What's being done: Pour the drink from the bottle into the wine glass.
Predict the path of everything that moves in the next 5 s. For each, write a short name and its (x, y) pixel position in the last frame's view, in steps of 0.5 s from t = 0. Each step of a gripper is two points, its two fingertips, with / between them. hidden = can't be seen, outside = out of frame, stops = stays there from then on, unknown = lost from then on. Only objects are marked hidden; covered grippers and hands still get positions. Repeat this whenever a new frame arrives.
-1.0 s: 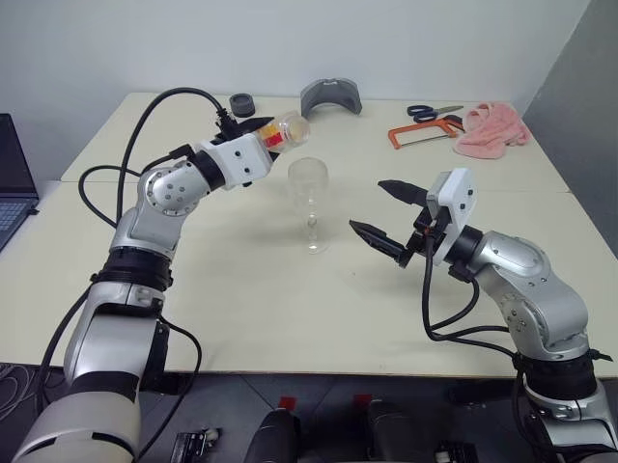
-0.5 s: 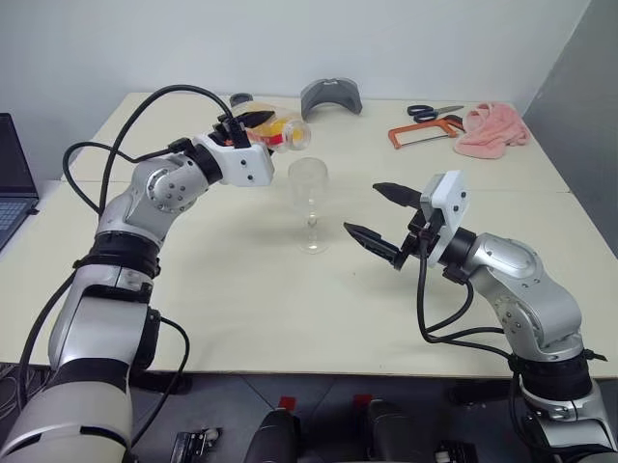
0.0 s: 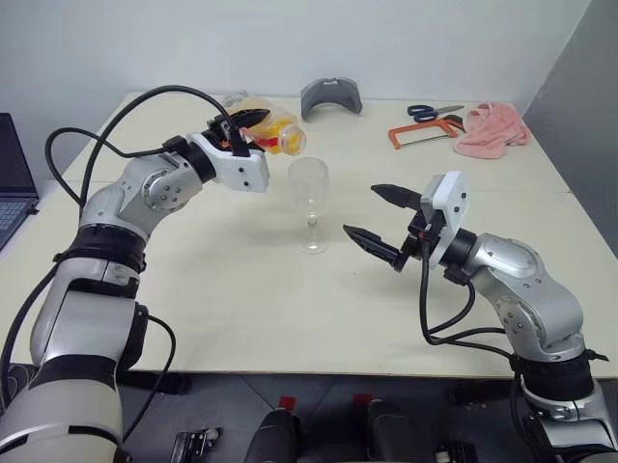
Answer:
clear plastic juice bottle: (260, 123) (258, 117) (257, 115) (258, 113) (259, 113) (259, 111) (262, 113) (266, 116) (205, 147) (171, 207) (168, 211)
left gripper: (270, 111)/(267, 150) (269, 104)/(266, 145) (269, 102)/(265, 143) (270, 100)/(266, 141) (271, 101)/(267, 142) (271, 98)/(267, 139) (272, 100)/(269, 140) (273, 101)/(272, 141) (182, 145)/(217, 146) (144, 196)/(179, 199) (143, 204)/(181, 207)
right gripper: (343, 226)/(370, 187) (343, 227)/(370, 188) (342, 229)/(369, 190) (341, 231)/(367, 192) (341, 232)/(366, 193) (341, 232)/(366, 193) (340, 233)/(365, 193) (338, 233)/(364, 193) (320, 259)/(341, 212) (285, 264)/(302, 212) (283, 268)/(298, 216)

